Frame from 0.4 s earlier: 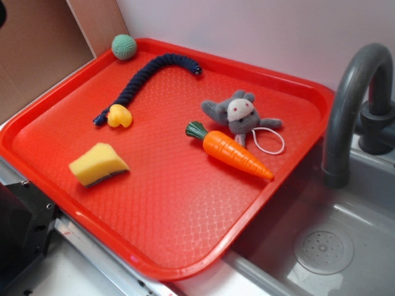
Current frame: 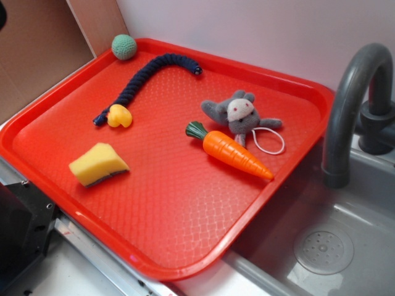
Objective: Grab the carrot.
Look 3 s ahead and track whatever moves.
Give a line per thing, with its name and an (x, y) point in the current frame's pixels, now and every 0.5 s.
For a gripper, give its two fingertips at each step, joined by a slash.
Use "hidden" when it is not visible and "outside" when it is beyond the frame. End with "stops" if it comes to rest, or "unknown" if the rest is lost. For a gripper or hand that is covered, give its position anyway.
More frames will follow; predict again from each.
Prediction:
orange toy carrot: (229, 152) (229, 152) (229, 152) (229, 152) (223, 143) (215, 131) (210, 125)
gray plush animal: (239, 116) (239, 116) (239, 116) (239, 116) (243, 115) (247, 113) (249, 112)
robot's right gripper: outside/(2, 30) outside/(44, 23) (95, 81)/(150, 54) (186, 147)/(236, 124) (219, 176)/(271, 159) (231, 170)/(267, 159) (157, 104)/(194, 94)

